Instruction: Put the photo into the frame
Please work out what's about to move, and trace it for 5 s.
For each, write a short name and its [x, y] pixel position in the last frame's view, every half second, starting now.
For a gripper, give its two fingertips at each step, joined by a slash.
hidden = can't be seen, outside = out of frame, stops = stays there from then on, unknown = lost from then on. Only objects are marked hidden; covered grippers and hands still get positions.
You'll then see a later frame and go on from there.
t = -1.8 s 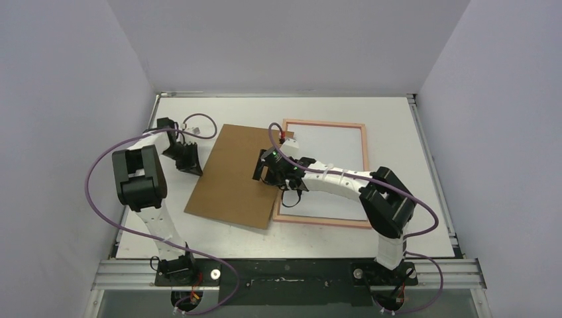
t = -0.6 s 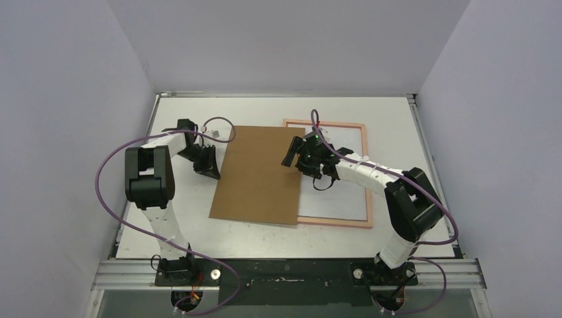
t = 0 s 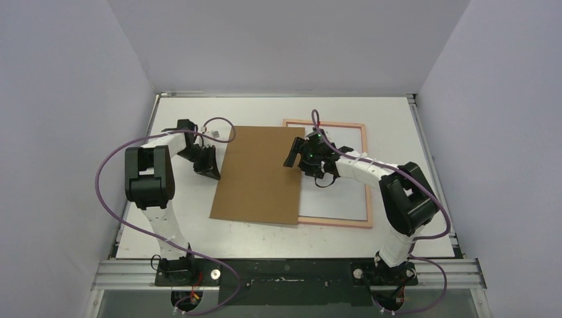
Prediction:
brown backing board: [260, 174] [260, 174] [259, 174] [256, 171] [253, 168] [246, 157] [232, 136] [228, 133] [227, 134] [227, 137] [221, 140]
robot's left gripper: [220, 179]/[220, 179] [220, 180]/[220, 180] [219, 180]/[219, 180] [218, 181]/[218, 181] [217, 181]/[217, 181] [210, 175]/[214, 173] [179, 119]/[192, 117] [180, 113]/[199, 114] [194, 128]/[212, 127] [188, 117]/[207, 117] [184, 106]/[203, 107]
robot's right gripper: [285, 164]/[305, 172] [282, 162]/[300, 170] [281, 162]/[299, 170] [282, 164]/[295, 170] [267, 151]/[279, 157] [263, 151]/[264, 152] [240, 143]/[241, 142] [232, 155]/[232, 155] [225, 160]/[225, 160] [225, 163]/[225, 163] [223, 165]/[224, 165]

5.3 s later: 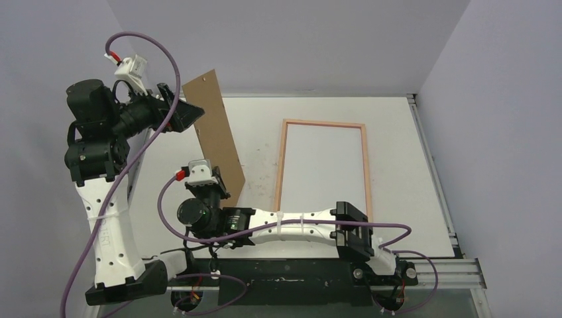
brown backing board: [216, 141] [211, 145] [212, 148] [222, 146] [237, 145] [238, 148] [238, 149] [249, 146] [293, 136] [337, 144] [333, 153]
robot's left gripper: [182, 107]/[201, 109] [185, 111]/[188, 111] [182, 112]/[182, 112] [195, 107]/[195, 107] [200, 102]/[200, 102] [201, 101]/[201, 101] [195, 94]/[197, 95] [191, 104]/[202, 99] [177, 110]/[195, 104] [228, 143]/[245, 141] [230, 144]/[246, 143]
robot's right gripper: [215, 167]/[216, 167] [206, 174]/[207, 173] [185, 195]/[210, 178] [253, 139]/[273, 123] [282, 148]/[296, 136] [280, 156]/[283, 147] [285, 153]/[285, 153] [286, 135]/[286, 135] [321, 117]/[322, 117] [365, 125]/[365, 126] [358, 133]/[358, 133]

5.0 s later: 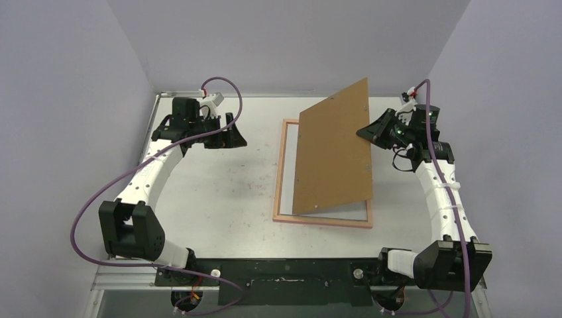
brown backing board: [334, 152] [330, 155] [328, 157] [326, 158] [324, 159] [322, 160] [321, 162] [321, 166] [322, 170] stops
robot's left gripper: [230, 144]/[246, 143] [230, 145]/[246, 145] [229, 146]/[245, 146] [229, 146]/[245, 147] [229, 147]/[245, 147] [228, 147]/[245, 147] [228, 147]/[245, 147] [228, 148]/[244, 148] [228, 148]/[244, 149] [227, 149]/[244, 150] [227, 155]/[244, 155]
robot's right gripper: [358, 132]/[359, 132] [354, 137]/[354, 137] [352, 137]/[352, 137] [350, 139]/[351, 140] [349, 140]/[349, 141] [346, 141]/[346, 141] [344, 141]/[345, 141] [346, 149]/[353, 153] [341, 158]/[362, 164] [347, 156]/[369, 162] [357, 164]/[376, 173]

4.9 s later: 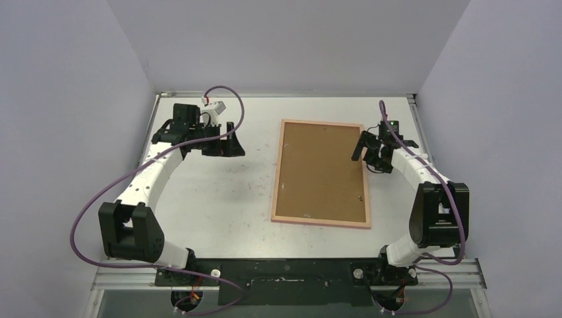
brown backing board: [321, 172] [321, 172] [313, 172] [299, 174] [277, 176] stops
wooden picture frame: [321, 173] [321, 173] [313, 173] [299, 175] [277, 176] stops
robot's left gripper: [227, 152]/[244, 153] [228, 161]/[245, 161] [209, 162]/[227, 160] [206, 165]/[224, 163] [211, 169]/[224, 167] [221, 180]/[226, 179] [227, 184]/[228, 184] stops
robot's right gripper: [354, 159]/[374, 167] [355, 166]/[372, 177] [350, 153]/[365, 165] [325, 156]/[341, 165] [301, 155]/[318, 162] [287, 151]/[306, 156] [242, 189]/[261, 188] [227, 188]/[245, 187] [218, 189]/[235, 188] [215, 191]/[232, 190] [214, 192]/[231, 190]

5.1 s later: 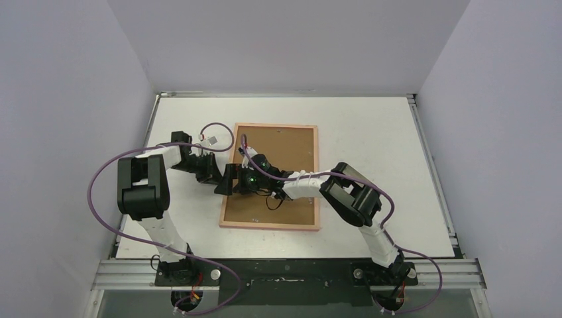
brown backing board: [272, 176] [272, 176] [272, 176] [273, 176] [274, 176] [275, 177] [276, 177] [279, 179] [284, 184] stops
wooden picture frame: [272, 176] [272, 176] [272, 176] [273, 176] [274, 176] [275, 177] [276, 177] [279, 180] [284, 185] stops
robot's left gripper: [226, 184]/[226, 184] [226, 184]/[226, 184] [226, 184]/[226, 184] [227, 184]/[227, 184] [222, 173]/[226, 171] [229, 153]/[231, 151] [233, 156]/[233, 156] [237, 161]/[237, 161] [238, 167]/[238, 167] stops
robot's right gripper: [214, 192]/[231, 190] [213, 193]/[228, 190] [221, 182]/[236, 179] [220, 206]/[238, 201] [240, 145]/[258, 145] [238, 146]/[255, 150] [229, 146]/[245, 153] [233, 146]/[249, 156] [231, 151]/[247, 161] stops

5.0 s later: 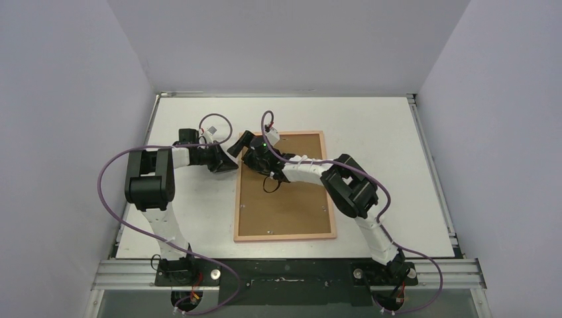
robot's left gripper: [238, 167]/[238, 167] [238, 167]/[238, 167] [238, 167]/[238, 167] [238, 167]/[238, 167] [238, 168]/[238, 168] [238, 169]/[238, 169] [238, 169]/[238, 169] [236, 169]/[236, 169] [228, 175]/[230, 173] [228, 189]/[228, 189] [236, 198]/[237, 198]
robot's right gripper: [228, 151]/[244, 161] [226, 151]/[243, 161] [225, 151]/[242, 160] [227, 153]/[245, 162] [227, 153]/[245, 162] [224, 154]/[242, 162] [222, 153]/[241, 161] [223, 153]/[241, 160] [271, 127]/[290, 135] [311, 137]/[329, 147] [305, 134]/[320, 145]

